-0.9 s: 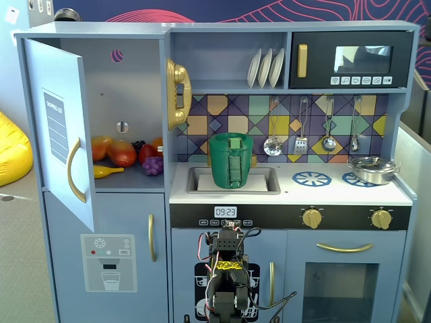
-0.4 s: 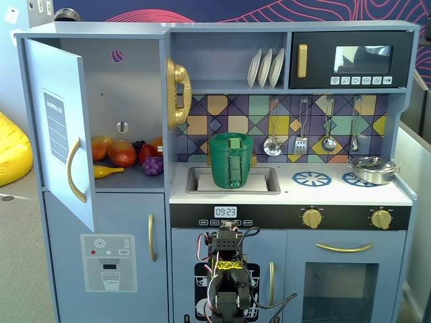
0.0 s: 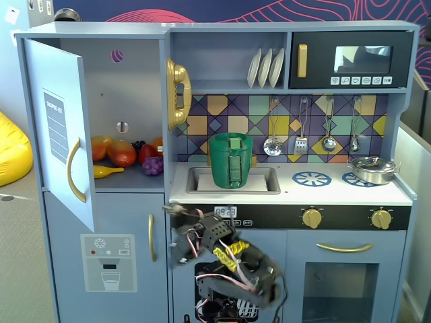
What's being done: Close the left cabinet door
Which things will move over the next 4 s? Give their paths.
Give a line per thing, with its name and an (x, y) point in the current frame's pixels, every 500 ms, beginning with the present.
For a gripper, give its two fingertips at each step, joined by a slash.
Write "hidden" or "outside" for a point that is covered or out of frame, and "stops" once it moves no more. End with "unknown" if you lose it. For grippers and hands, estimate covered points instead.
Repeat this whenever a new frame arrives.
blue cabinet door with shopping list: (60, 127) (61, 127) (61, 127) (62, 127) (68, 126) (92, 118) (97, 113) stops
black robot gripper: (173, 245)/(173, 256) (80, 255)/(79, 265) (42, 247)/(41, 258) (27, 227)/(25, 238) (42, 217)/(39, 227) (98, 174)/(93, 182) (129, 170)/(122, 178) (189, 217)/(187, 227) (217, 231)/(216, 241)

